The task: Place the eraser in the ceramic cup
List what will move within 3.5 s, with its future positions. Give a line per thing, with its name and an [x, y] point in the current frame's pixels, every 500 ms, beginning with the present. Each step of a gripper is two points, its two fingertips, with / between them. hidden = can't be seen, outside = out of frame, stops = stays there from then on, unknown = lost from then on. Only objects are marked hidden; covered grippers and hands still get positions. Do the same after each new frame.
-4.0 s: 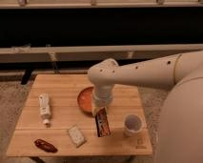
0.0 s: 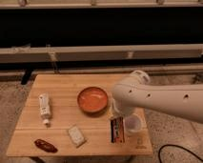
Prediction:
black and orange eraser pack: [117, 129] [113, 125] [117, 128] [121, 123] [129, 113] [134, 109] stops
robot's right gripper: [116, 115]/[118, 115] [112, 111]/[113, 110] [116, 113]/[117, 112] [120, 108]/[121, 107] [128, 99]/[130, 99] [135, 95]/[139, 95] [128, 97]/[141, 96] [126, 97]/[144, 96]

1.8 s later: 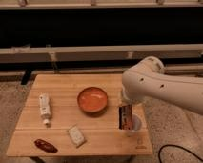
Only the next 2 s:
black and orange eraser pack: [126, 116] [134, 109] stops
robot's right gripper: [125, 102]/[126, 102] [134, 96]/[136, 95] [131, 97]/[142, 97] [127, 97]/[145, 96] [125, 97]/[145, 96]

